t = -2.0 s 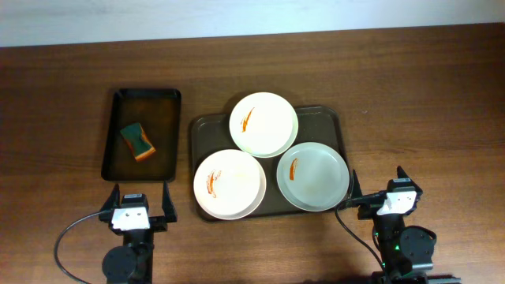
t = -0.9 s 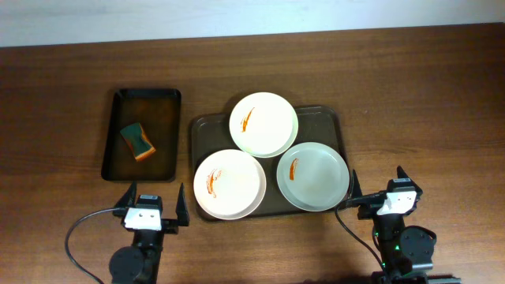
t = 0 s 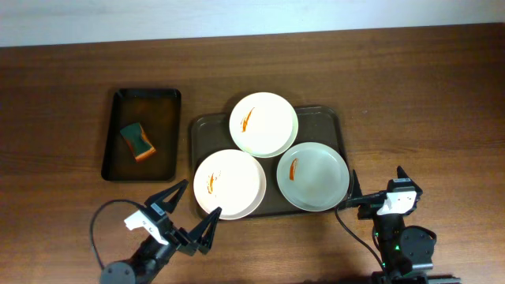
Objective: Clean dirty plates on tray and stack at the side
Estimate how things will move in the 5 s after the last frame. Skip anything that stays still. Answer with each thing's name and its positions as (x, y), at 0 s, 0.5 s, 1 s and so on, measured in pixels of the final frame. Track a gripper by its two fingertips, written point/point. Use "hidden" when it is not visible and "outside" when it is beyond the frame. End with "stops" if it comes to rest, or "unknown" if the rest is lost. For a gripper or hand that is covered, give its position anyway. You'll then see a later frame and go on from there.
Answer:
green and orange sponge: (138, 142) (138, 142) (138, 142) (138, 142) (137, 143) (137, 143) (136, 145) (135, 148) (135, 148) (135, 145) (129, 123)
robot's left gripper: (186, 181)/(218, 207) (121, 135)/(168, 138) (112, 135)/(146, 116) (133, 154)/(161, 140) (144, 153)/(147, 152) (137, 143)/(137, 143) (119, 137)/(150, 125) (130, 136)/(143, 131) (127, 153)/(150, 147) (140, 151)/(140, 151) (132, 131)/(132, 131)

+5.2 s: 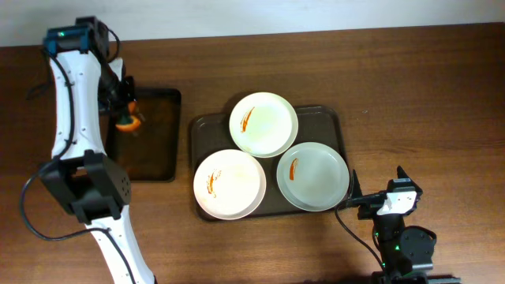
green and orange sponge: (127, 116) (148, 121) (129, 81) (140, 105) (118, 78) (131, 100) (153, 116) (207, 140) (237, 186) (233, 185) (233, 185)
robot's left gripper: (130, 113)/(130, 113) (150, 118)/(150, 118) (130, 81)/(130, 81) (146, 115)/(146, 115) (139, 130)/(139, 130) (109, 84)/(109, 84) (115, 75)/(115, 75) (228, 153)/(228, 153) (230, 190)/(238, 189) (163, 156)/(207, 144) (159, 196)/(201, 185)
robot's right gripper: (355, 171)/(396, 167) (355, 171)/(396, 167) (355, 171)/(396, 167) (355, 171)/(396, 167) (355, 171)/(396, 167) (355, 171)/(396, 167) (355, 171)/(396, 167) (355, 171)/(396, 167) (355, 171)/(397, 167) (355, 171)/(397, 167) (318, 206)/(339, 175)

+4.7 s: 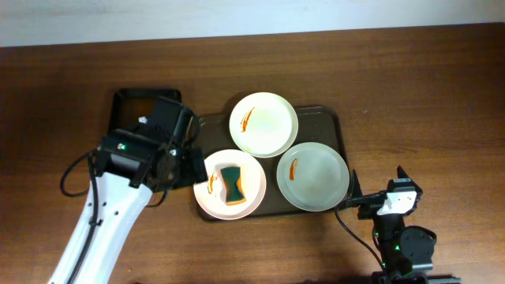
robot's left gripper: (152, 183)/(197, 172) (159, 198)/(201, 188) (159, 199)/(201, 189) (160, 199)/(202, 188) (160, 198)/(202, 188) (166, 195)/(198, 187) (200, 193)/(226, 185) (211, 190)/(237, 182) (218, 187)/(242, 180) (231, 183)/(235, 182) (199, 184)/(199, 184)
robot's right gripper: (355, 171)/(397, 167) (312, 209)/(328, 182) (289, 162)/(298, 159) (254, 176)/(266, 173) (252, 175)/(263, 171) (255, 179)/(262, 177) (254, 183)/(256, 183) (262, 180)/(263, 180) (263, 174)/(263, 174) stops

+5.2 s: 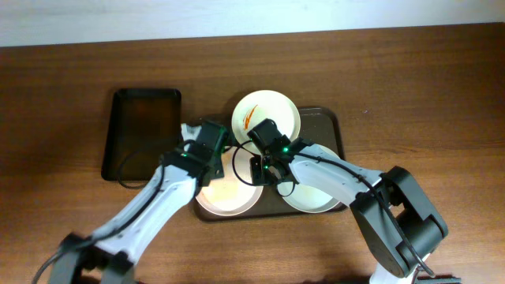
green and orange sponge: hidden (225, 168) (202, 175) (221, 185) (204, 178) (181, 188) (185, 189) (186, 191) stops
pale pink plate: (228, 181) (228, 181) (226, 181) (227, 181) (231, 185) (261, 153) (261, 142) (299, 136) (383, 124) (383, 129) (383, 129)
cream plate: (266, 122) (266, 122) (265, 123) (265, 123) (265, 123) (265, 123) (265, 123) (265, 123) (265, 123) (262, 124) (243, 131)
robot's left gripper: (201, 165)/(201, 165) (225, 166)/(225, 166) (195, 176)/(195, 176) (219, 185)/(219, 185) (200, 175)/(200, 175) (179, 180)/(179, 180) (185, 182)/(185, 182) (185, 182)/(185, 182) (186, 185)/(186, 185) (188, 181)/(188, 181) (188, 180)/(188, 180)
robot's right gripper: (261, 176)/(261, 176) (261, 176)/(261, 176) (261, 176)/(261, 176) (261, 177)/(261, 177) (265, 178)/(266, 178) (293, 140)/(294, 140) (291, 128)/(291, 128) (344, 125)/(344, 125) (407, 132)/(424, 145) (291, 109)/(321, 112) (276, 131)/(282, 132)

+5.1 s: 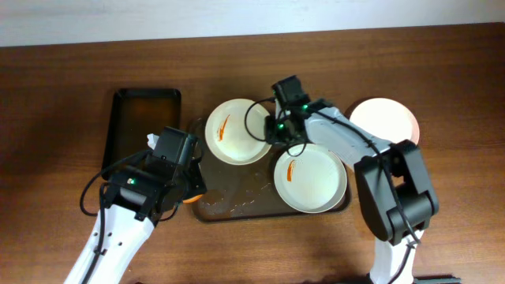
green and orange sponge: (189, 188) (196, 185) (215, 177) (233, 175) (209, 171) (223, 166) hidden hidden hidden hidden hidden
cream plate: (240, 132) (237, 144) (236, 170) (235, 170) (231, 173) (231, 174) (239, 162) (247, 150) (288, 117) (323, 102) (391, 116)
robot's left gripper: (188, 180)/(188, 180) (188, 180)/(188, 180) (217, 174)/(217, 174) (233, 175)/(233, 175) (197, 169)/(197, 169) (222, 164)/(222, 164) (187, 171)/(187, 171) (151, 195)/(151, 195) (152, 196)/(152, 196) (154, 194)/(154, 194) (159, 190)/(159, 190)
robot's right gripper: (267, 137)/(272, 137) (259, 152)/(259, 152) (268, 169)/(268, 169) (267, 169)/(268, 169) (264, 171)/(264, 171) (264, 171)/(265, 171) (265, 171)/(266, 171) (287, 140)/(287, 140) (318, 103)/(319, 103) (366, 97)/(366, 97) (410, 123)/(423, 133)

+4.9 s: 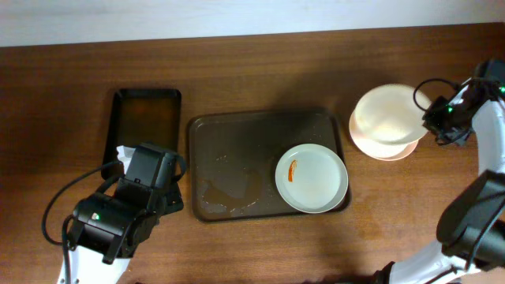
green and orange sponge: hidden hidden hidden hidden hidden (178, 193) (202, 187) (232, 180) (234, 180) (223, 177) (231, 173)
cream plate: (392, 114) (386, 125) stops
pale blue plate: (312, 178) (312, 178) (312, 178) (300, 174) (278, 169) (274, 168) (262, 175) (249, 182) (246, 183) stops
robot's left gripper: (159, 190)/(159, 190) (163, 188)/(163, 188) (164, 188)/(164, 188) (164, 188)/(164, 188) (166, 185)/(166, 185) (174, 186)/(174, 186) (186, 178)/(186, 178) (237, 180)/(237, 180) (240, 177)/(240, 177) (207, 162)/(207, 162) (227, 183)/(227, 183)
robot's right gripper: (421, 123)/(430, 130) (351, 147)/(378, 160) (336, 187)/(348, 190) (330, 191)/(341, 194) (300, 167)/(316, 170) (293, 175)/(308, 178) (299, 174)/(300, 174) (281, 177)/(281, 177) stops

